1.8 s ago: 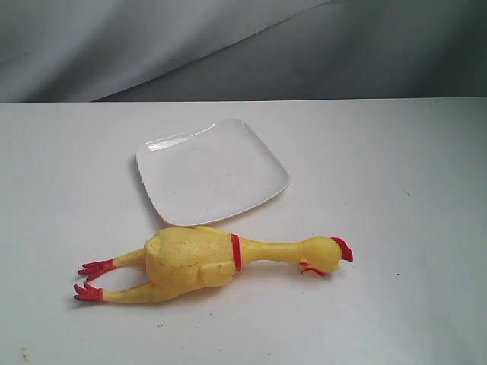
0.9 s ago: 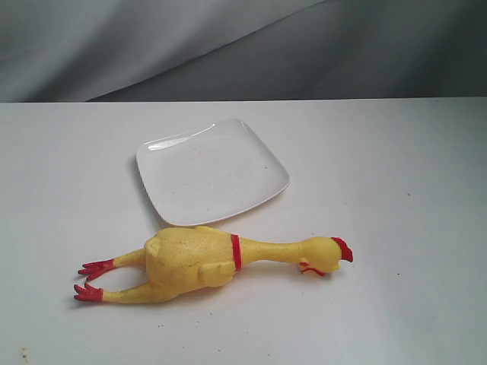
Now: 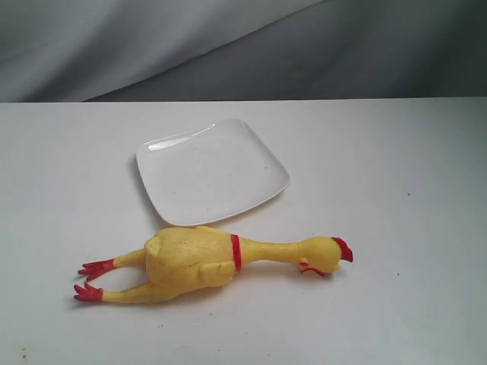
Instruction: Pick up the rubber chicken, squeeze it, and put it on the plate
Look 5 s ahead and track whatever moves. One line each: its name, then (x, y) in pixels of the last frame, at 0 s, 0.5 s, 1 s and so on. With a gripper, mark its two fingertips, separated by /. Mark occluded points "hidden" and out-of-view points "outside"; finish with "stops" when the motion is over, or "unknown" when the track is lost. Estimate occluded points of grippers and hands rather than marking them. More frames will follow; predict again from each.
yellow rubber chicken: (208, 262) (208, 262) (208, 262) (208, 262) (208, 262) (210, 251) (211, 246) (224, 217) (228, 197) (225, 195) (215, 191)
robot's left gripper: outside outside outside outside outside outside outside outside outside outside (49, 156)/(83, 286)
robot's right gripper: outside outside outside (319, 194)/(325, 166) (260, 249)/(268, 213) (262, 253)/(264, 244) (263, 248)/(264, 242) (320, 200)/(321, 193) (313, 209)/(314, 202) (312, 209)/(314, 202) (299, 209)/(301, 202)

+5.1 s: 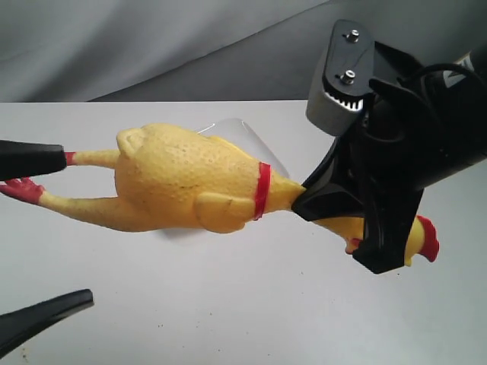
yellow rubber chicken: (213, 190) (211, 188) (225, 191) (243, 196) (236, 198) (240, 202) (235, 199) (231, 195) (232, 195) (235, 199) (233, 204)
robot's left gripper: (74, 166)/(95, 298) (134, 161)/(145, 284) (186, 160)/(169, 237) (189, 168)/(175, 220) (178, 141)/(167, 224) (179, 156)/(170, 217) (186, 165)/(181, 227) (178, 155)/(179, 212) (176, 128)/(186, 185) (187, 126)/(204, 219) (192, 182)/(187, 234)
robot's right gripper: (299, 209)/(300, 202) (299, 210)/(300, 203) (295, 214)/(296, 207) (294, 226)/(296, 220) (285, 229)/(287, 223) (285, 233)/(286, 227) (290, 240)/(291, 233) (283, 232)/(284, 227) (277, 224)/(279, 218) (289, 237)/(290, 231) (283, 241)/(285, 235)

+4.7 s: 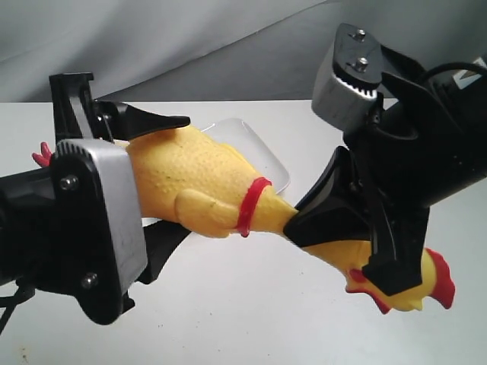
yellow rubber chicken: (236, 202) (232, 206) (228, 209) (219, 204) (209, 199) (212, 202) (217, 194) (221, 189) (219, 201) (223, 206) (231, 202)
robot's left gripper: (189, 126)/(202, 217) (191, 184)/(185, 233) (187, 161)/(176, 239) (162, 143)/(168, 203) (152, 144)/(172, 203) (142, 121)/(166, 210) (142, 131)/(164, 206) (117, 99)/(164, 205) (151, 135)/(175, 210) (162, 148)/(182, 218) (165, 138)/(180, 228)
robot's right gripper: (289, 237)/(290, 231) (281, 240)/(282, 235) (277, 234)/(279, 228) (270, 225)/(272, 220) (266, 219)/(268, 213) (273, 225)/(275, 220) (271, 222)/(272, 217) (272, 223)/(274, 217) (274, 225)/(275, 220) (277, 232)/(278, 226) (274, 232)/(276, 226)

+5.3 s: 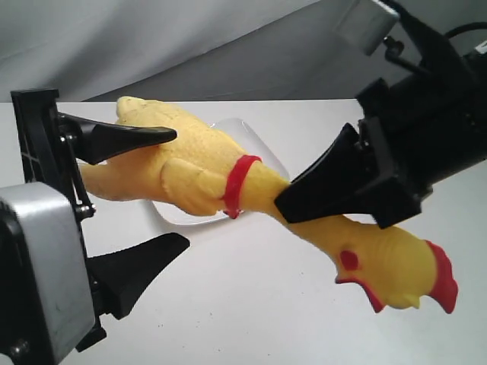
yellow rubber chicken: (242, 192) (253, 182) (233, 225) (228, 241) (223, 253) (221, 264) (211, 270) (208, 268) (204, 270) (199, 272) (199, 272)
robot's left gripper: (172, 139)/(184, 238) (178, 143)/(181, 237) (163, 134)/(167, 214) (152, 124)/(161, 217) (161, 170)/(158, 236) (169, 199)/(162, 236) (174, 189)/(160, 246) (165, 189)/(156, 232) (154, 160)/(147, 238) (150, 163)/(145, 230) (149, 163)/(145, 230)
robot's right gripper: (283, 207)/(285, 204) (279, 208)/(280, 205) (249, 251)/(251, 248) (234, 265)/(236, 261) (220, 294)/(222, 290) (211, 320)/(212, 315) (212, 323)/(214, 318) (210, 315)/(212, 310) (214, 321)/(216, 316) stops

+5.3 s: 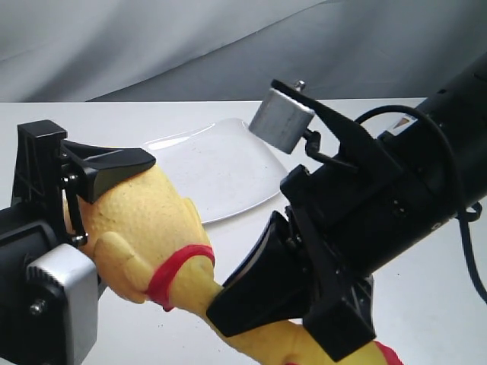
yellow rubber chicken: (199, 272) (194, 278) (187, 243) (194, 217) (201, 192) (208, 166) stops
robot's left gripper: (150, 159)/(145, 233) (161, 176)/(157, 246) (138, 150)/(142, 234) outside/(2, 168) outside outside outside stops
robot's right gripper: (214, 323)/(216, 317) (233, 338)/(235, 332) (217, 278)/(219, 274) (230, 111)/(233, 109) (225, 169)/(228, 167) (235, 132)/(254, 114) outside outside outside stops

